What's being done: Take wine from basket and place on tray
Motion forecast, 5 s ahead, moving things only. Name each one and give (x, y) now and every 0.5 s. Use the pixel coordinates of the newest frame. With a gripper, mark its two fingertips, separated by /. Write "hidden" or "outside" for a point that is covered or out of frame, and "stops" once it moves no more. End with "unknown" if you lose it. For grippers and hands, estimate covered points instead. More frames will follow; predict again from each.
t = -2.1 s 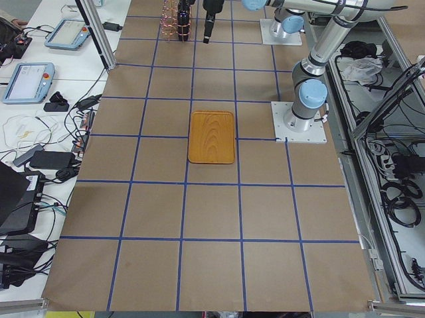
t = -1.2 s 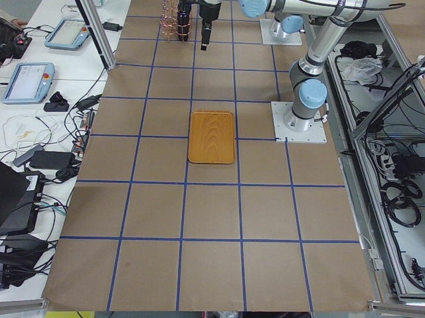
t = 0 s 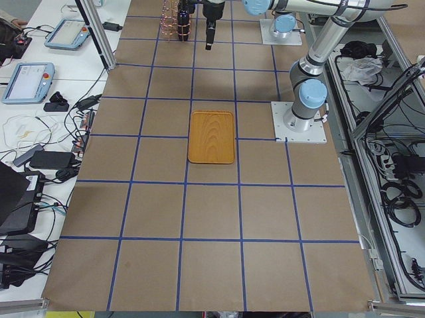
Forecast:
dark wine bottle: (185, 16) (184, 12) (184, 8) (188, 4) (197, 8) (209, 24) (214, 38) (219, 51) (220, 56) stops
robot's left gripper: (208, 50)/(208, 37) (208, 50)/(209, 37) (208, 50)/(209, 37) (209, 50)/(209, 37) (211, 51)/(211, 38) (212, 52)/(212, 39) (210, 54)/(211, 41) (208, 64)/(210, 50) (207, 67)/(210, 54) (208, 67)/(210, 53) (207, 61)/(211, 47)
robot's right gripper: outside outside outside outside outside (211, 12)/(212, 9) (220, 30)/(222, 26) (222, 39)/(224, 35) (221, 40)/(223, 36) (217, 36)/(221, 26) (210, 10)/(211, 0)

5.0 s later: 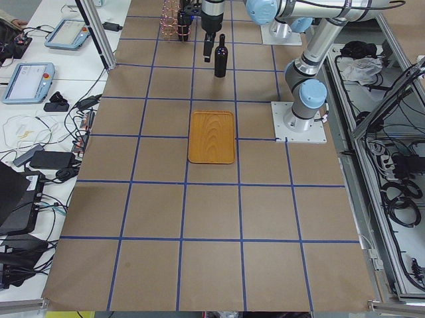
robot's left gripper: (207, 61)/(211, 48) (212, 47)/(216, 34) (219, 38)/(223, 25) (219, 38)/(224, 27) (218, 46)/(223, 35) (218, 48)/(223, 38) (219, 47)/(223, 39) (220, 47)/(224, 39) (220, 48)/(224, 40) (220, 47)/(223, 42) (219, 43)/(222, 39)
robot's right gripper: (210, 11)/(212, 1) outside outside outside outside outside outside outside stops

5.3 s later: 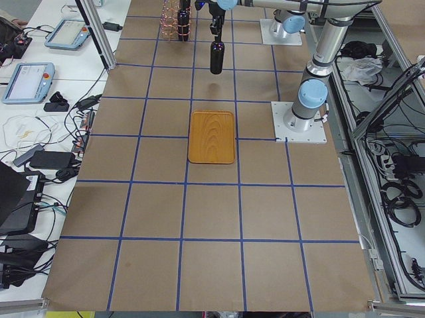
dark wine bottle: (217, 54) (210, 65) (204, 83) (202, 99) (205, 112) (208, 119) (209, 121) stops
robot's left gripper: (217, 41)/(220, 37) (208, 47)/(210, 44) (201, 66)/(203, 61) (202, 93)/(204, 88) (204, 104)/(206, 98) (207, 110)/(209, 104) (209, 111)/(210, 105) (209, 112)/(211, 106) (209, 112)/(211, 106) (216, 108)/(218, 93) (218, 82)/(216, 67)

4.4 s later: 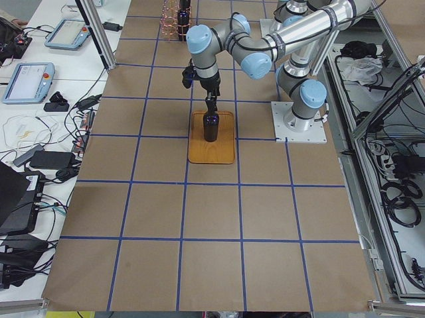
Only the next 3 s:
robot's left gripper: (215, 110)/(218, 96) (218, 85)/(217, 70) (211, 61)/(209, 49) (210, 50)/(212, 38) (212, 46)/(215, 34) stops

